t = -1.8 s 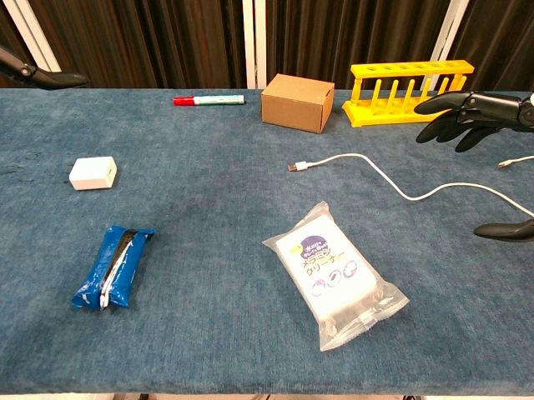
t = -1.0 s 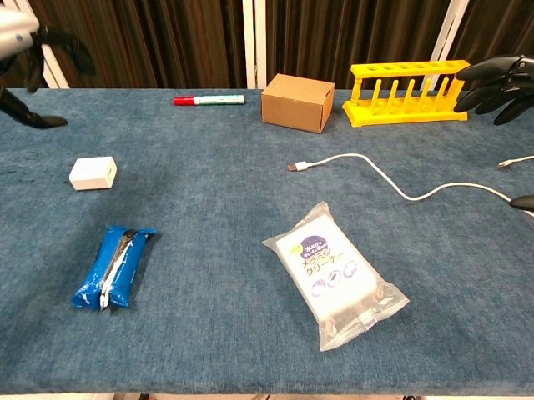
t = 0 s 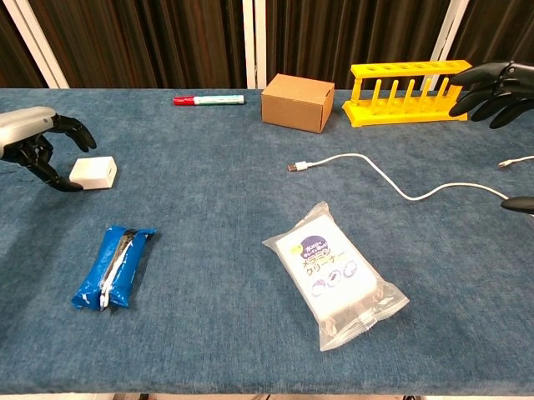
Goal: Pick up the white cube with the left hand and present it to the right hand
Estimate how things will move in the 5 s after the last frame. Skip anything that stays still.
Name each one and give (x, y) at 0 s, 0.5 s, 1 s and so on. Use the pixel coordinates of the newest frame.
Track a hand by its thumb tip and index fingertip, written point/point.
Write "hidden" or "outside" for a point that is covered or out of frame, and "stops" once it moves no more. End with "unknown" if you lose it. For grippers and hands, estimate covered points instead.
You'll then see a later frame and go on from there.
white cube charger: (93, 173) (97, 169) (98, 167) (103, 161) (120, 147) (132, 137) (131, 140) (132, 145) (132, 148) (130, 149) (128, 150)
left robot hand: (81, 188)/(94, 147) (89, 183)/(102, 148) (92, 178)/(101, 152) (99, 172)/(105, 147) (114, 160)/(121, 132) (126, 152)/(133, 121) (125, 154)/(132, 124) (126, 158)/(134, 129) (126, 161)/(134, 132) (124, 162)/(132, 133) (122, 162)/(130, 134)
right robot hand: (502, 203)/(451, 81) (503, 201)/(453, 78) (505, 199)/(457, 76) (511, 189)/(465, 63) (478, 160)/(436, 59) (398, 131)/(370, 80) (311, 143)/(301, 126) (301, 160)/(294, 144) (306, 169)/(300, 157) stops

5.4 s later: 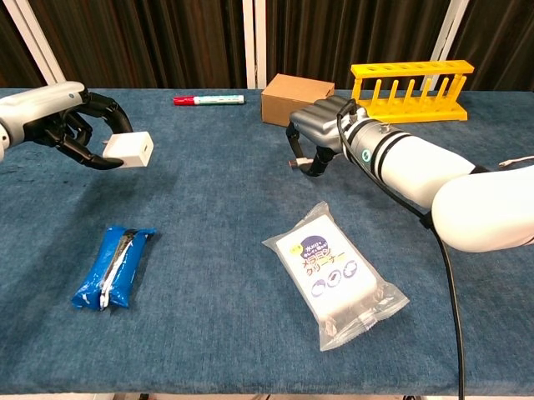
white cube charger: (128, 150) (133, 135) (151, 124) (176, 117) (192, 112) (198, 107) (202, 107) (204, 107) (203, 109) (202, 109) (193, 111)
white USB cable: (420, 197) (416, 193) (416, 197) (402, 197) (383, 195) (374, 194) (373, 193) (372, 193) (370, 192) (369, 190) (364, 189)
left robot hand: (122, 162)/(129, 134) (128, 148)/(135, 119) (146, 136)/(153, 107) (170, 129)/(177, 101) (187, 124)/(193, 96) (194, 119)/(199, 91) (199, 118)/(203, 90) (201, 118)/(205, 90) (201, 122)/(207, 92) (201, 122)/(209, 92) (191, 124)/(200, 94)
right robot hand: (302, 168)/(301, 158) (300, 135)/(299, 124) (305, 129)/(303, 117) (281, 124)/(280, 113) (249, 118)/(250, 106) (236, 117)/(237, 105) (234, 113)/(234, 102) (233, 113)/(233, 101) (229, 114)/(229, 102) (231, 118)/(227, 100) (247, 125)/(229, 77)

